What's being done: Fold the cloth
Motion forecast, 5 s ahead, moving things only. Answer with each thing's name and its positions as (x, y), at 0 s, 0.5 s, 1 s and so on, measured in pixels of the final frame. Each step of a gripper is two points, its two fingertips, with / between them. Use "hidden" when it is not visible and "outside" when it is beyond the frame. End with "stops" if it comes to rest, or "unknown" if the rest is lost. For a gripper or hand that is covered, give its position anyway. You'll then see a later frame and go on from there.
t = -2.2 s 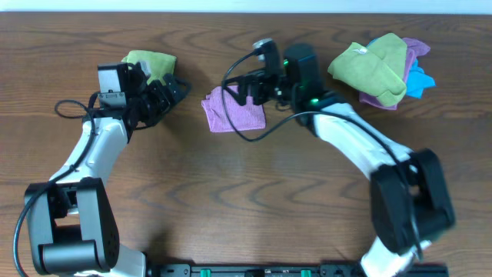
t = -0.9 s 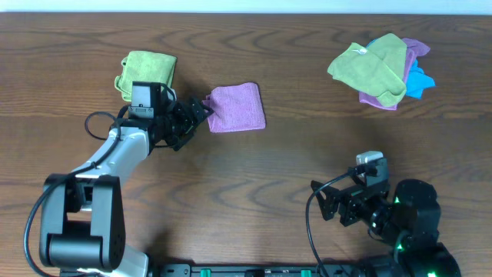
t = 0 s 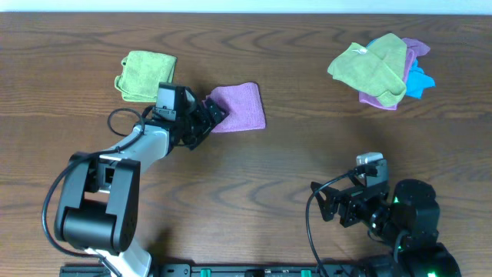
folded purple cloth: (234, 108) (236, 103) (224, 80) (174, 38) (146, 31) (148, 43) (150, 51) (151, 61) (152, 70) stops
robot's left gripper: (208, 132)/(228, 113) (229, 121)/(231, 120) (216, 66)/(216, 66) (161, 32)/(162, 32) (136, 20)/(136, 19) (143, 38)/(144, 38) (149, 55)/(149, 55) (152, 72)/(152, 71) (149, 89)/(157, 81) (131, 75)/(156, 53) (123, 79)/(154, 62)

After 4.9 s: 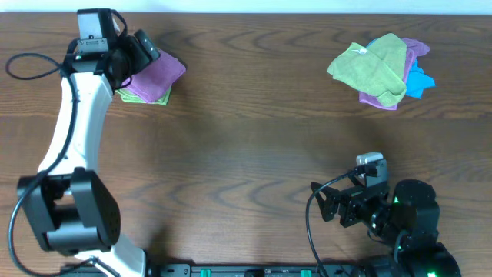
robot's left gripper: (125, 71)/(154, 51) (108, 109)/(147, 100) (94, 134)/(138, 124) (97, 173)/(141, 165) (130, 188)/(168, 188) (132, 193)/(170, 195) (131, 202)/(169, 205) stops
robot's right gripper: (312, 184)/(346, 174) (312, 184)/(346, 174) (312, 184)/(346, 174) (312, 185)/(346, 174) (312, 185)/(346, 174) (312, 185)/(346, 174) (312, 185)/(346, 174) (312, 185)/(346, 174) (315, 187)/(349, 178) (326, 198)/(363, 191) (332, 199)/(369, 196)

